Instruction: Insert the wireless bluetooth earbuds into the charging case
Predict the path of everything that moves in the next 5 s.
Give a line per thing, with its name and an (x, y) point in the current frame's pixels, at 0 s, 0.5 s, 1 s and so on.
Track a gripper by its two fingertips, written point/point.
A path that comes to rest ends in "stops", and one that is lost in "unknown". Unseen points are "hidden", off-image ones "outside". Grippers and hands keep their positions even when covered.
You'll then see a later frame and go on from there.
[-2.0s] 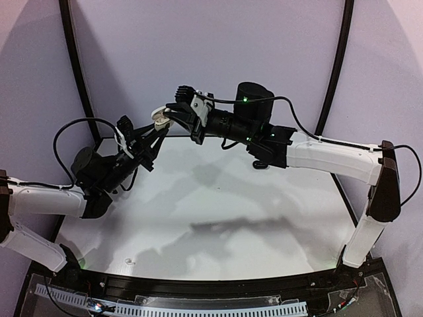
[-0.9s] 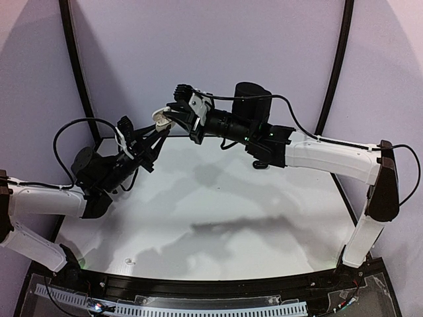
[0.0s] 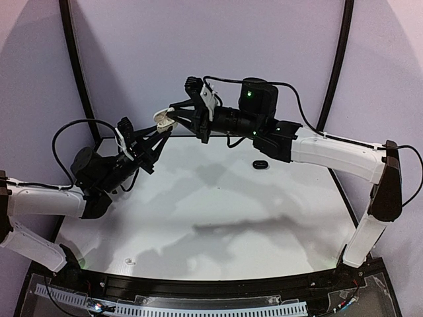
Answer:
white earbud charging case: (165, 120) (164, 119) (163, 118) (163, 118) (163, 118) (159, 116) (154, 117) stops
white earbud: (170, 112) (169, 111) (169, 110) (169, 110) (168, 112) (202, 186) (234, 169) (237, 167) (237, 167) hidden hidden
left gripper: (161, 125)/(171, 128) (159, 124)/(169, 127) (158, 123)/(168, 126) (158, 123)/(168, 125) (158, 123)/(168, 125) (155, 122)/(165, 123) (150, 122)/(159, 123) stops
right gripper: (170, 106)/(167, 114) (169, 105)/(166, 113) (170, 104)/(166, 113) (170, 104)/(166, 112) (170, 104)/(166, 113) (174, 102)/(169, 111) (213, 88)/(211, 92) (237, 144)/(233, 146) (239, 156)/(235, 158) (238, 161)/(234, 164) (238, 169)/(234, 171)

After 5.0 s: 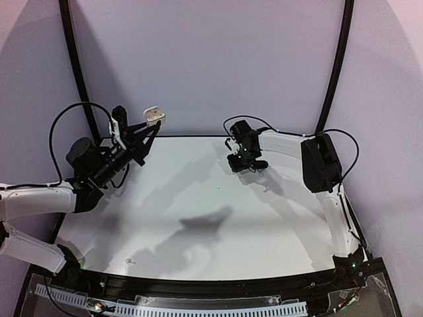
white earbud charging case: (155, 117) (157, 117) (162, 116) (163, 116) (163, 122) (165, 125) (165, 128) (166, 133) (172, 144) stops
white earbud: hidden hidden (190, 100) (178, 109) (176, 111) (173, 117) (169, 123) (169, 130) (174, 140) stops
left gripper: (150, 122)/(159, 123) (153, 122)/(162, 123) (156, 121)/(166, 123) (157, 122)/(167, 125) (157, 128)/(167, 131) (159, 132)/(169, 134) (159, 134)/(169, 136) (160, 138)/(169, 141) (166, 147)/(174, 153) stops
right gripper: (238, 169)/(234, 172) (218, 135)/(215, 138) (190, 93)/(187, 101) (176, 102)/(175, 111) (174, 105)/(173, 115) (172, 111)/(170, 120) (169, 117)/(167, 126) (169, 123)/(169, 132) (174, 135)/(175, 144) stops

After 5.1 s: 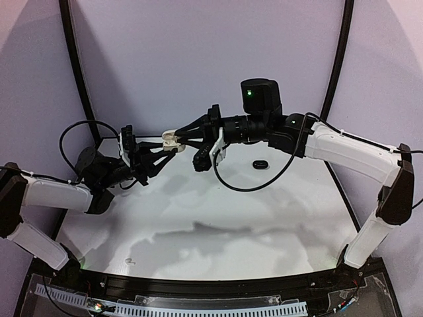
white earbud: (175, 139) (176, 141) (176, 139) (176, 137) (175, 134) (175, 136) (178, 141) (179, 143) (179, 143) (179, 146) (179, 147)
right gripper: (174, 133)/(177, 141) (175, 135)/(177, 143) (175, 133)/(177, 141) (175, 130)/(177, 139) (174, 127)/(175, 136) (174, 129)/(175, 138) (178, 136)/(179, 144) (178, 137)/(180, 145) (178, 138)/(181, 146) (178, 141)/(181, 149) (178, 143)/(181, 150)

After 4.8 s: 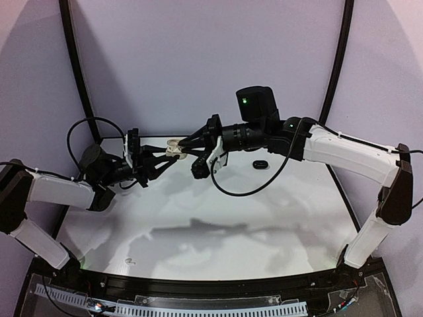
white earbud charging case: (176, 149) (176, 147) (175, 146) (174, 145) (174, 144) (174, 144) (173, 141) (172, 139) (149, 121) (115, 104) (97, 101)
white earbud: (179, 148) (178, 147) (177, 145) (177, 144) (177, 143) (177, 143) (176, 142) (176, 140) (154, 121) (120, 102) (102, 98)
left gripper: (170, 150)/(178, 157) (169, 149)/(177, 156) (168, 148)/(176, 154) (168, 148)/(176, 153) (167, 147)/(175, 152) (167, 146)/(175, 152) (166, 144)/(174, 149) (164, 143)/(173, 147) (143, 127)/(152, 129) (110, 111)/(119, 109) (93, 109)/(102, 106)
right gripper: (178, 143)/(181, 151) (177, 142)/(180, 149) (177, 141)/(180, 149) (176, 138)/(179, 148) (172, 133)/(177, 146) (173, 132)/(177, 148) (174, 134)/(179, 153) (175, 136)/(181, 158) (175, 126)/(176, 148) (176, 130)/(172, 145) (164, 161)/(160, 170)

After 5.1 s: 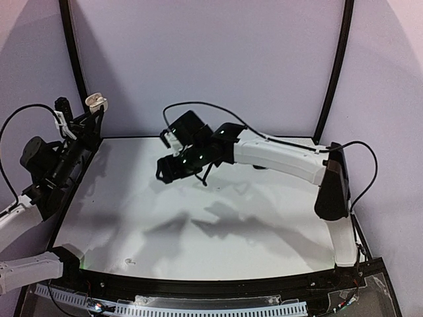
white earbud charging case: (96, 103) (87, 110) (87, 114) (90, 115) (92, 118) (93, 118) (95, 118) (96, 119) (98, 120) stops
white earbud: (101, 100) (91, 107) (91, 111) (94, 113) (96, 115) (97, 115) (98, 116) (100, 116) (102, 117) stops
white earbud: (130, 262) (130, 262) hidden hidden hidden hidden hidden (143, 256) (143, 256) (143, 256) hidden
left gripper: (93, 111)/(102, 108) (84, 118)/(92, 114) (83, 122)/(92, 118) (86, 123)/(94, 120) (88, 125)/(97, 122) (89, 125)/(98, 122) (90, 126)/(100, 123) (92, 126)/(101, 124) (93, 128)/(103, 125) stops
right gripper: (160, 168)/(157, 178) (133, 224)/(127, 224) (126, 257)/(119, 251) (130, 264)/(123, 259) (134, 268)/(127, 265) (137, 267)/(131, 265) (151, 262)/(146, 261) (186, 247)/(177, 248) (170, 246)/(161, 249) (143, 257)/(136, 259) (150, 260)/(144, 260)

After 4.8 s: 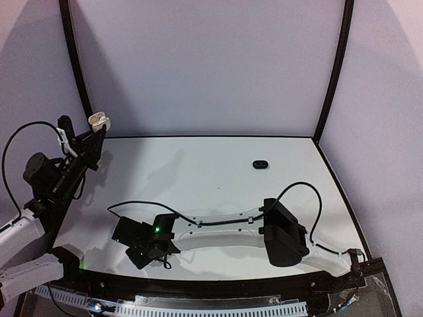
white earbud charging case: (100, 122) (100, 122) (100, 122) (102, 123) (105, 124) (108, 125) (115, 136) (117, 138) stops
white earbud: (104, 119) (104, 119) (104, 119) (106, 119) (109, 121) (112, 122) (119, 133) (121, 136) stops
left gripper: (95, 129)/(104, 127) (96, 129)/(105, 127) (96, 129)/(105, 127) (97, 130)/(107, 127) (101, 131)/(110, 129) (103, 132)/(112, 130) (110, 142)/(119, 141) (113, 144)/(121, 144) stops
right gripper: (145, 260)/(139, 260) (159, 261)/(153, 261) (178, 261)/(173, 261) (209, 260)/(204, 260) (212, 257)/(205, 258) (200, 241)/(189, 244) (206, 219)/(186, 217) (214, 243)/(194, 244) (214, 250)/(198, 252) (213, 251)/(200, 254) (213, 252)/(203, 254)

